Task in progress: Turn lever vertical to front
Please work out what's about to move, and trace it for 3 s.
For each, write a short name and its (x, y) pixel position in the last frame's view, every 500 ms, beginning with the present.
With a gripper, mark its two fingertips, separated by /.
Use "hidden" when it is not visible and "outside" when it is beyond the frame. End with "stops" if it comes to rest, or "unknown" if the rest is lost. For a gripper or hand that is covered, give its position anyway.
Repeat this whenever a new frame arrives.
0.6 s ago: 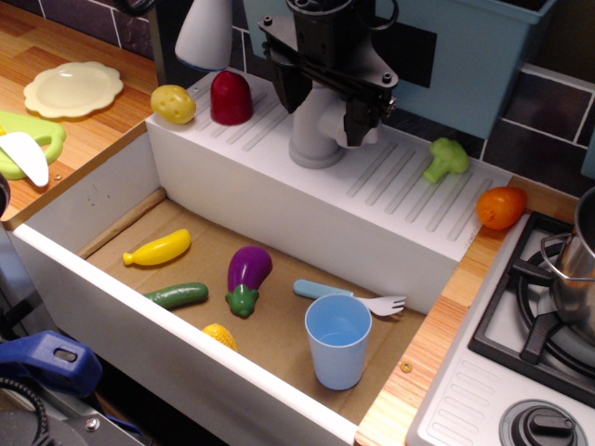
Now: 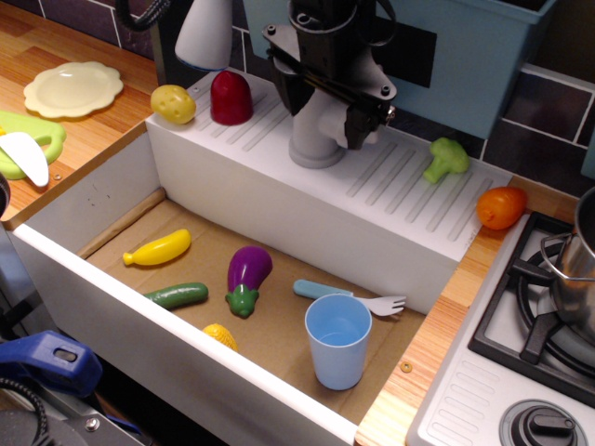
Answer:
black robot gripper: (294, 114)/(354, 149) (313, 113)/(370, 148) (330, 111)/(378, 142) (343, 109)/(376, 128) (356, 106)/(373, 115) (338, 157)/(353, 165) (320, 208)/(333, 215)

